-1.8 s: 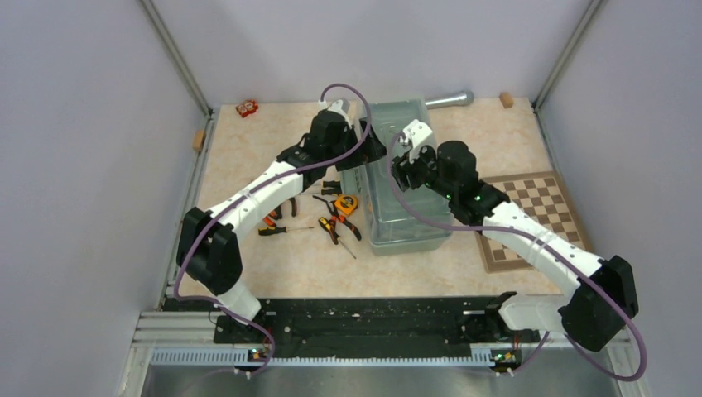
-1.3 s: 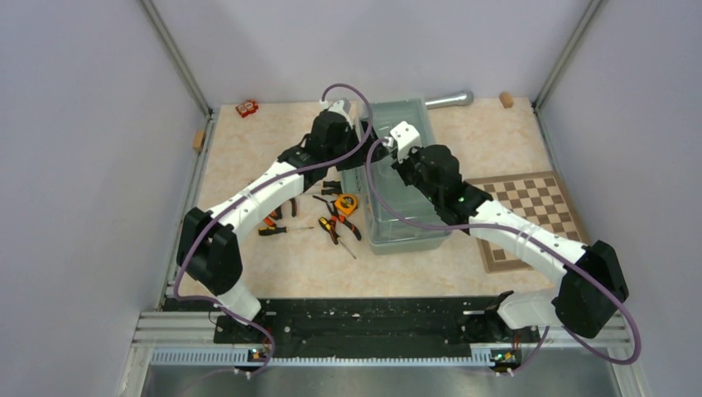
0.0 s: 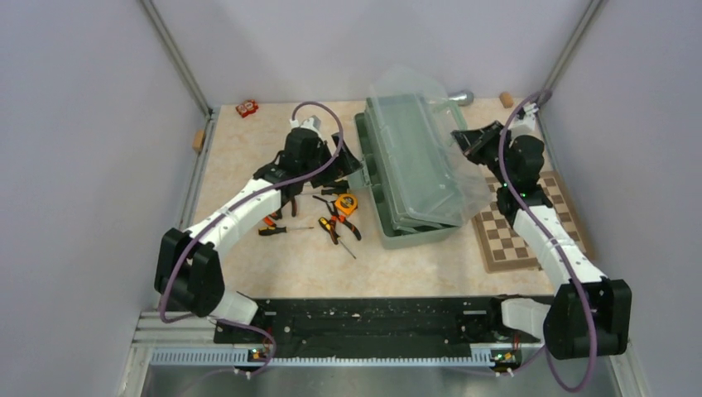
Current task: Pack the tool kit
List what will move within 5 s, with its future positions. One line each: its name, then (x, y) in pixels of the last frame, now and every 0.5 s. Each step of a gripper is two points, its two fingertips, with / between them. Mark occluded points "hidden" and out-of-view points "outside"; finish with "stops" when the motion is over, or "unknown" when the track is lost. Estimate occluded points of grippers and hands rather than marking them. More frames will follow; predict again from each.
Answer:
green toolbox with clear lid: (422, 160) (422, 160) (422, 160) (422, 161) (422, 162) (423, 160) (420, 161) (409, 172) (409, 172) (412, 171) (421, 161)
robot's left gripper: (336, 175)/(361, 165) (348, 179)/(372, 168) (336, 157)/(361, 146) (345, 146)/(361, 141) (352, 149)/(363, 146) (359, 147)/(359, 147) stops
robot's right gripper: (456, 131)/(457, 131) (459, 132)/(460, 133) (458, 133)/(458, 133) (456, 133)/(457, 134) (453, 134)/(454, 134) (469, 131)/(470, 131) (510, 127)/(521, 138) (461, 103)/(488, 103) (413, 136)/(425, 135) (423, 134)/(423, 134) (467, 119)/(468, 119)

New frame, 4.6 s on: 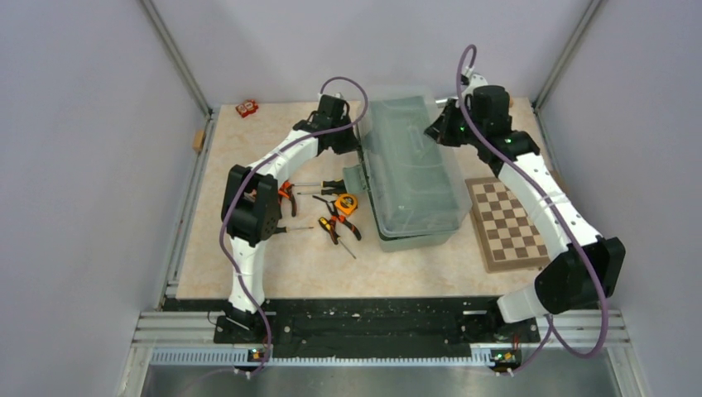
green toolbox with clear lid: (414, 170) (423, 159) (435, 156) (444, 155) (450, 156) stops
robot's left gripper: (358, 147)/(358, 147) (359, 146)/(359, 146) (358, 145)/(358, 145) (357, 143)/(357, 143) (359, 143)/(359, 143) (361, 142)/(364, 141) (337, 134)/(359, 125) (295, 146)/(322, 136) (239, 189)/(271, 176) (214, 208)/(248, 193) (206, 207)/(240, 191)
robot's right gripper: (429, 130)/(430, 130) (474, 118)/(475, 118) (498, 120)/(498, 120) (510, 139)/(519, 145) (559, 120)/(583, 136) (493, 112)/(519, 117) (457, 148)/(482, 145) (402, 182)/(423, 169) (373, 204)/(393, 189) (331, 229)/(347, 217) (327, 236)/(338, 229)

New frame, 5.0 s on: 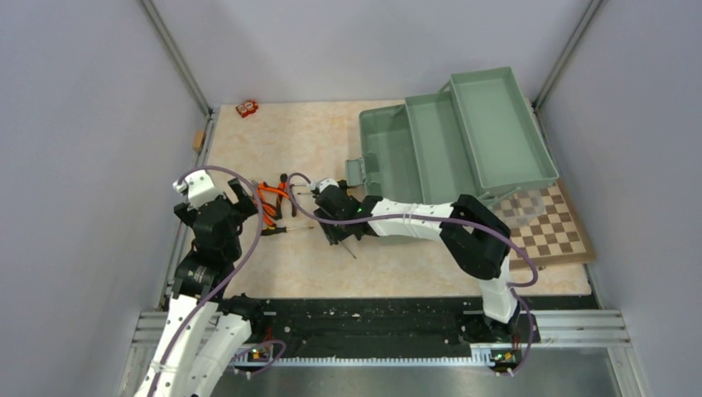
orange and black long-nose pliers: (342, 220) hidden (330, 175) (379, 162) hidden (398, 191) hidden hidden hidden hidden hidden
orange-handled pliers: (264, 209) (264, 209) (264, 209) (264, 209) (264, 209) (264, 209) (264, 209) (264, 209) (263, 208) (250, 199) (278, 186)
yellow and black screwdriver: (336, 236) (331, 250) (335, 266) (343, 278) (356, 287) stops
robot's left gripper: (206, 207)/(240, 191) (207, 207)/(241, 192) (208, 207)/(241, 192) (208, 207)/(242, 192) (211, 207)/(245, 192) (233, 206)/(265, 193) (246, 212)/(264, 197) (265, 206)/(268, 202) (265, 207)/(271, 200) (265, 203)/(265, 203) (284, 172)/(284, 172)
robot's right gripper: (328, 237)/(338, 231) (329, 237)/(331, 236) (332, 195)/(333, 194) (384, 174)/(385, 174) (387, 193)/(388, 193) (377, 186)/(397, 184) (363, 180)/(385, 173) (364, 185)/(386, 178) (363, 187)/(385, 179) (363, 186)/(385, 178) (378, 183)/(402, 176)

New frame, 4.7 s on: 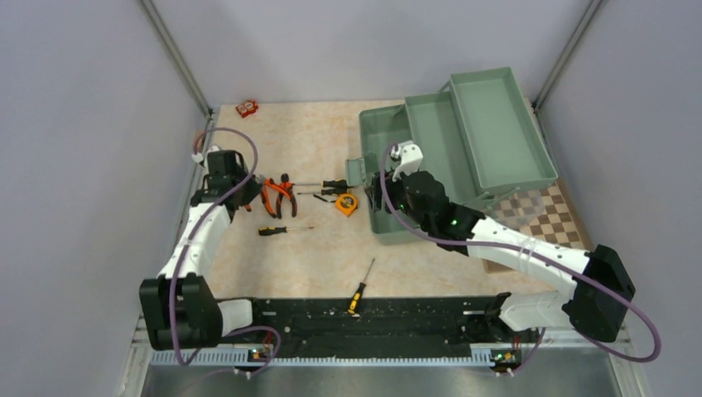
orange-handled pliers: (244, 194) (309, 180) (375, 165) (404, 163) (408, 167) (411, 170) stops
orange-handled combination pliers: (272, 194) (272, 194) (272, 194) (272, 194) (272, 194) (272, 194) (272, 194) (272, 194) (272, 194) (272, 188) (289, 177)
robot's left gripper: (260, 189)/(260, 188) (329, 170)/(329, 170) (397, 164)/(398, 164) (408, 172)/(408, 172) (414, 164)/(419, 159) (397, 160)/(410, 151) (316, 151)/(333, 140) (271, 175)/(287, 163) (266, 193)/(278, 185) (273, 186)/(273, 186) (284, 163)/(286, 161)
robot's right gripper: (367, 187)/(389, 180) (395, 178)/(419, 172) (414, 175)/(440, 172) (423, 176)/(451, 173) (424, 177)/(452, 174) (426, 178)/(454, 176) (423, 178)/(451, 176) stops

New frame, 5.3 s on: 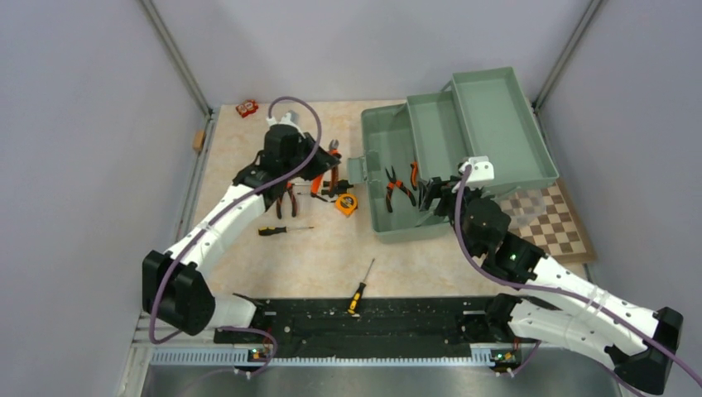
orange-handled combination pliers: (327, 169) (385, 173) (399, 176) (402, 180) stops
orange and black cutting pliers: (286, 196) (286, 196) (286, 196) (286, 196) (286, 196) (286, 198) (286, 199) (285, 201) (293, 178) (361, 151) (391, 156)
robot's left gripper: (334, 162)/(336, 160) (399, 160)/(401, 159) (410, 172)/(412, 170) (401, 171)/(413, 163) (352, 148)/(376, 139) (284, 191)/(305, 183) (288, 208)/(302, 205) (291, 208)/(292, 208) (301, 180)/(303, 179) (365, 163)/(367, 162) (403, 162)/(404, 161)
robot's right gripper: (421, 178)/(451, 175) (426, 179)/(456, 176) (429, 180)/(459, 178) (430, 181)/(460, 178) (430, 182)/(460, 179) (429, 182)/(459, 179) (429, 182)/(459, 179) (429, 182)/(459, 179) (431, 181)/(461, 179) (433, 180)/(464, 178) (438, 179)/(468, 178)

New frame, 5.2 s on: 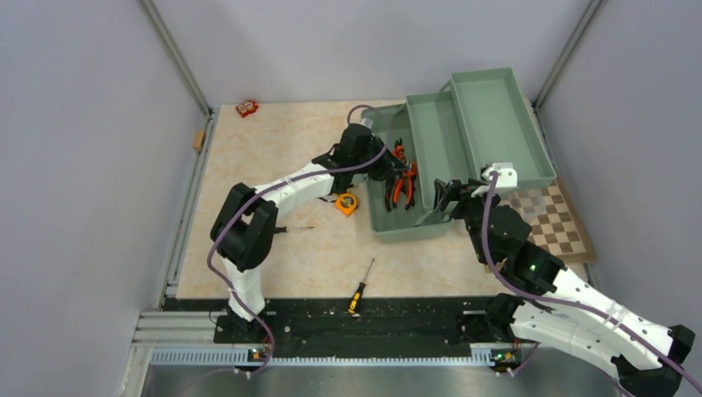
orange and black cutting pliers: (399, 160) (400, 178) stops
yellow and black screwdriver: (360, 290) (360, 290) (360, 290) (360, 290) (360, 290) (360, 290) (360, 290) (359, 290) (352, 279) (342, 260) (339, 254)
robot's left gripper: (405, 168)/(406, 167) (394, 170)/(411, 160) (322, 130)/(349, 118) (221, 183)/(253, 167) (208, 204)/(240, 188) (208, 204)/(241, 188) (210, 203)/(242, 188) (210, 203)/(242, 188) (209, 203)/(241, 188) stops
robot's right gripper: (438, 179)/(469, 178) (434, 183)/(464, 180) (406, 186)/(434, 175) (358, 254)/(378, 235) (360, 288)/(379, 272) (356, 277)/(372, 266) (361, 274)/(374, 267) (362, 275)/(375, 268) (351, 264)/(353, 263) (324, 242)/(324, 241) (337, 250)/(344, 240)

